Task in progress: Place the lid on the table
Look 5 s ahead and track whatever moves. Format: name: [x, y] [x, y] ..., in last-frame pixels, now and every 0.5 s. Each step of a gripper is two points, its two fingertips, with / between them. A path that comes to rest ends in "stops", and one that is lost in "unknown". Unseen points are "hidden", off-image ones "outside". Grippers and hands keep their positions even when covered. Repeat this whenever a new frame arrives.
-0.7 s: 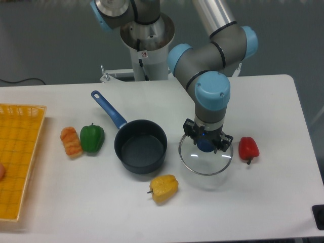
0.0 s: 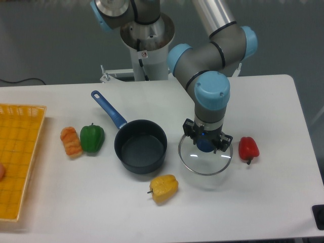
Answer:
glass lid with blue knob: [206, 154] [205, 156] [205, 157] [204, 159] [203, 159] [202, 160] [201, 160] [199, 161] stops
gripper: [215, 151]/[197, 143] [215, 152]/[197, 144] [217, 155]/[199, 147] [213, 157]/[196, 149] [211, 158]/[194, 150] [211, 158]/[193, 150] [210, 158]/[193, 150] [209, 160]/[192, 151] stops

